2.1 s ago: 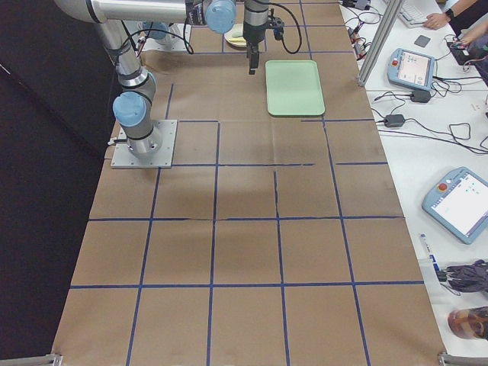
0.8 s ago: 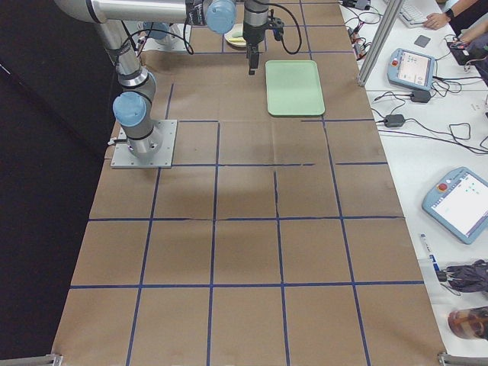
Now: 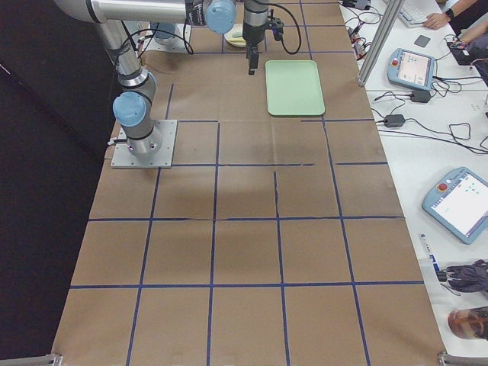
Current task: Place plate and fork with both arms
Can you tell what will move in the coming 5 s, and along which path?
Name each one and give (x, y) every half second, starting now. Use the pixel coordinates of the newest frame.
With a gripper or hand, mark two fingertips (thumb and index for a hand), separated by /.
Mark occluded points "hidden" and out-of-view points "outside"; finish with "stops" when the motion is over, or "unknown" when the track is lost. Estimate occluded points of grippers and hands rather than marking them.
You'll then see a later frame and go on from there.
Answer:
round off-white plate: (242, 36) (242, 36) (242, 36) (242, 36) (242, 36) (243, 36) (246, 35) (253, 36) (267, 41) (287, 54) (295, 70)
yellow plastic fork: (243, 40) (243, 40) (243, 40) (243, 40) (243, 40) (243, 40) (247, 40) (254, 41) (269, 46) (289, 60) (297, 75)
pale green spoon: (244, 34) (244, 34) (244, 34) (244, 34) (244, 34) (244, 34) (248, 34) (254, 34) (269, 40) (288, 53) (296, 68)
robot's left gripper: outside outside (244, 9)/(243, 15) (247, 17)/(246, 22) (246, 21)/(246, 25) (245, 24)/(245, 25) (245, 25)/(245, 25) (250, 24)/(250, 25) (267, 29)/(267, 29) (284, 45)/(284, 45) (293, 61)/(293, 62)

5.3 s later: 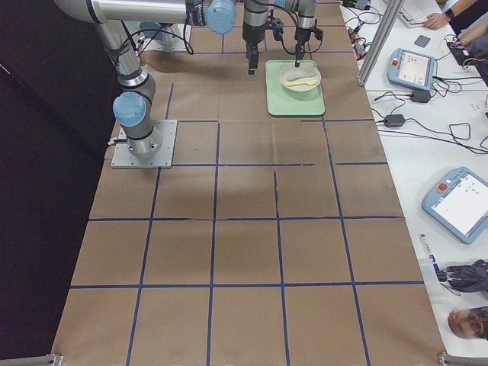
robot's left gripper: (296, 66)/(297, 66) (294, 69)/(294, 69) (290, 65)/(291, 67) (281, 24)/(282, 32) outside outside stops
robot's right gripper: (249, 58)/(251, 73) (249, 58)/(251, 73) (249, 58)/(251, 73) (249, 58)/(251, 73) (251, 58)/(252, 73) (258, 55)/(258, 70) (277, 49)/(278, 64) (290, 55)/(291, 69) (296, 67)/(297, 81) (296, 75)/(297, 87) (296, 79)/(296, 87)

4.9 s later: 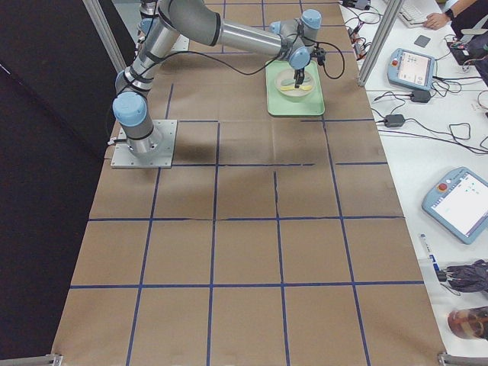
hand on the left: (428, 17)/(423, 24) (428, 17)/(423, 24) (428, 17)/(423, 24) (428, 16)/(423, 24) (428, 16)/(423, 24) (426, 14)/(421, 21) (422, 11)/(416, 16) (418, 8)/(412, 11) stops
robot's right gripper: (296, 79)/(296, 87) (294, 80)/(295, 87) (293, 82)/(293, 89) (293, 84)/(293, 91) (293, 85)/(294, 92) (293, 87)/(294, 91) (294, 87)/(294, 90) (296, 81)/(296, 83) (293, 78)/(293, 80) (291, 93)/(291, 95) (294, 104)/(294, 107)

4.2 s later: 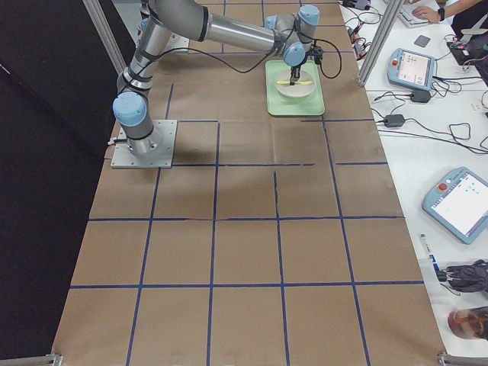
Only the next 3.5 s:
yellow plastic fork: (294, 82) (295, 91) (297, 101) (297, 108) stops
robot's right gripper: (292, 82)/(292, 84) (293, 97)/(293, 99) (294, 105)/(294, 108) (297, 99)/(297, 108) (292, 77)/(293, 91) (274, 63)/(275, 78) (257, 63)/(257, 78) (254, 64)/(254, 79)

